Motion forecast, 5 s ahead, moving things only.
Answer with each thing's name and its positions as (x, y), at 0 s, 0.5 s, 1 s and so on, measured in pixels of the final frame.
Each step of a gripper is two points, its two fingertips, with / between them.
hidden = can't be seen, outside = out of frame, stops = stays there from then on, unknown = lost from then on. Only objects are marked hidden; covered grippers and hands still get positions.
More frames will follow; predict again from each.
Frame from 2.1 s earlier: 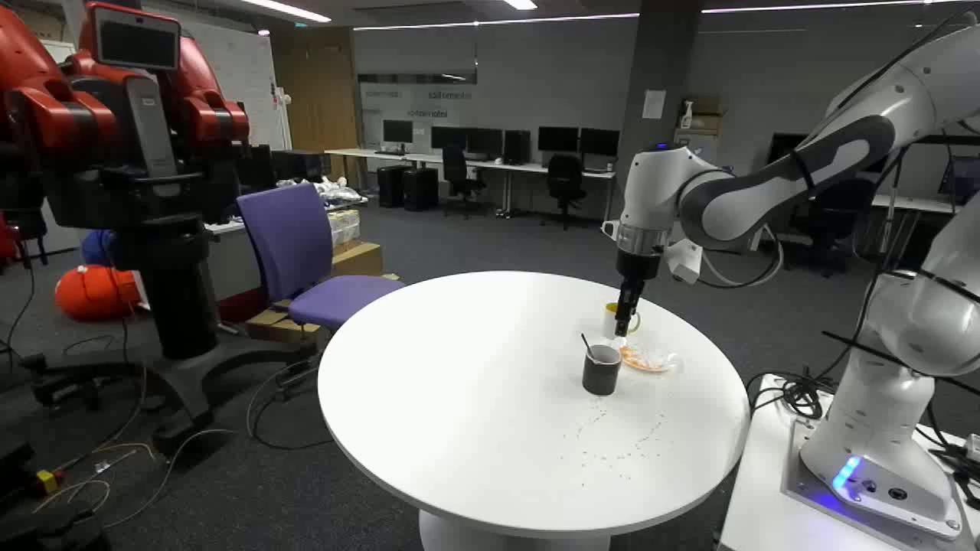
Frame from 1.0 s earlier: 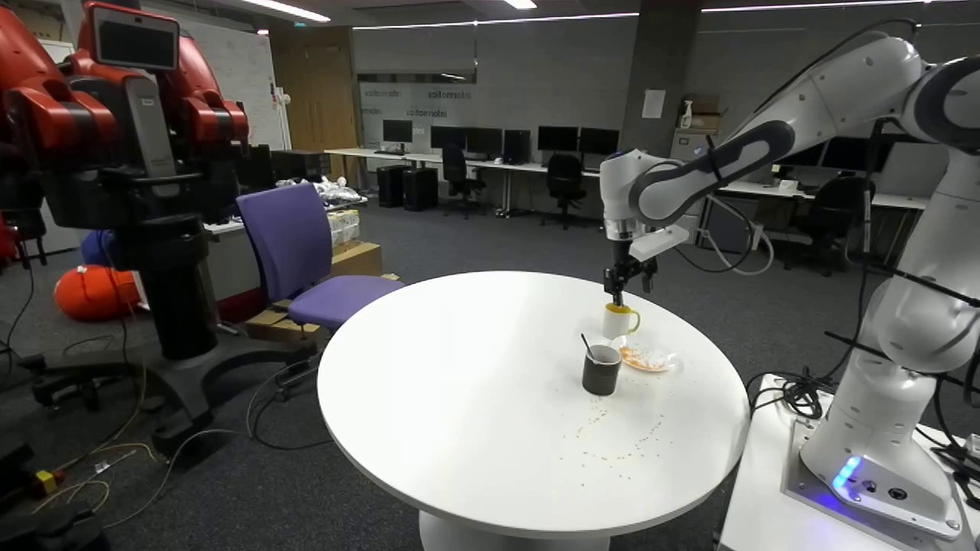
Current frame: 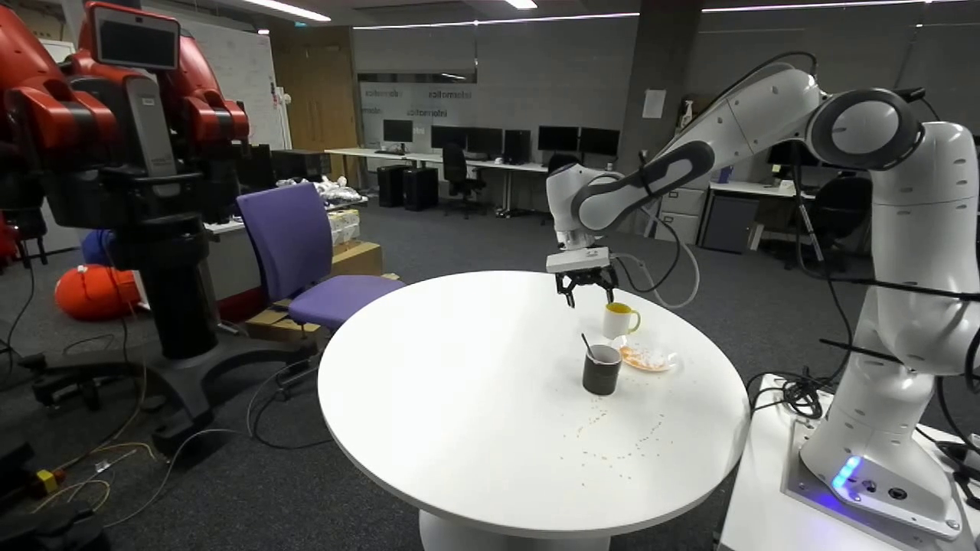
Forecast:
gripper: (608, 303)/(574, 306) (602, 308)/(569, 308) (578, 330)/(545, 327) (587, 342)/(553, 343) (601, 338)/(567, 340) stops

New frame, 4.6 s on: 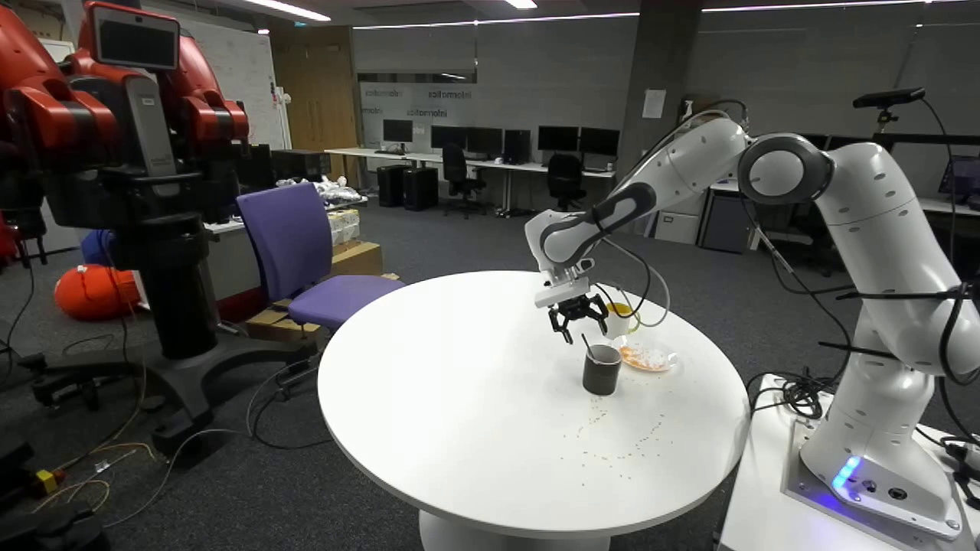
gripper: (604, 334)/(573, 342) (604, 335)/(572, 342) (600, 339)/(569, 345) (599, 340)/(568, 346) (596, 342)/(567, 347) stops

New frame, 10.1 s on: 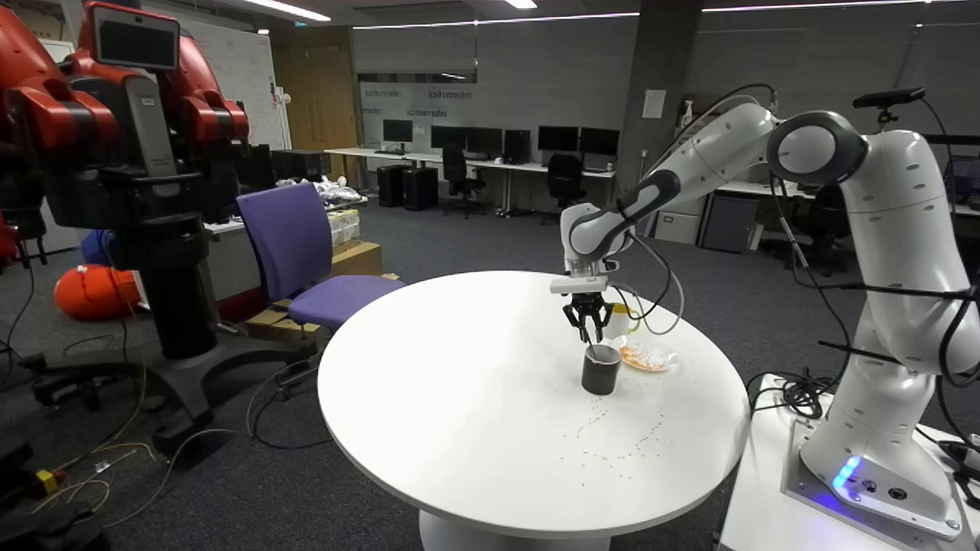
metal spoon with black handle: (593, 357) (594, 357) (589, 349) (591, 342) (598, 335) (605, 327) (606, 326) (596, 325) (580, 326) stops
gripper: (599, 341)/(586, 341) (593, 341)/(592, 341) (585, 337)/(584, 337) (592, 319)/(591, 319) (604, 310)/(603, 311) (604, 313)/(603, 313) (604, 313)/(603, 313) (596, 308)/(595, 309) (580, 312)/(579, 312) (576, 306)/(575, 306) (577, 302)/(576, 302)

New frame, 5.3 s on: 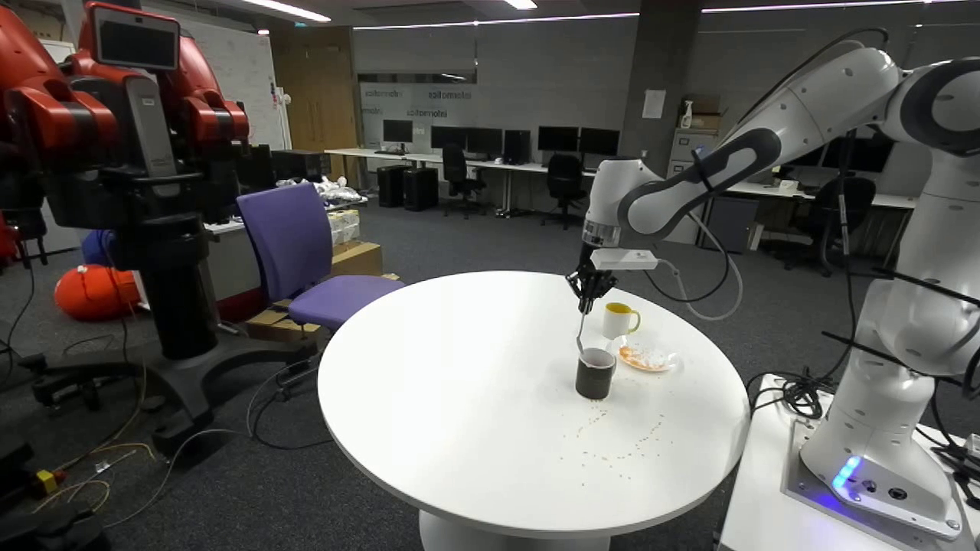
metal spoon with black handle: (580, 329) (593, 338) (600, 345) (601, 353) (599, 362) (594, 366) (594, 365) (600, 367) stops
gripper: (583, 313)/(582, 313) (595, 323)/(594, 323) (601, 325)/(600, 325) (604, 338)/(603, 339) (600, 346)/(599, 346) stops

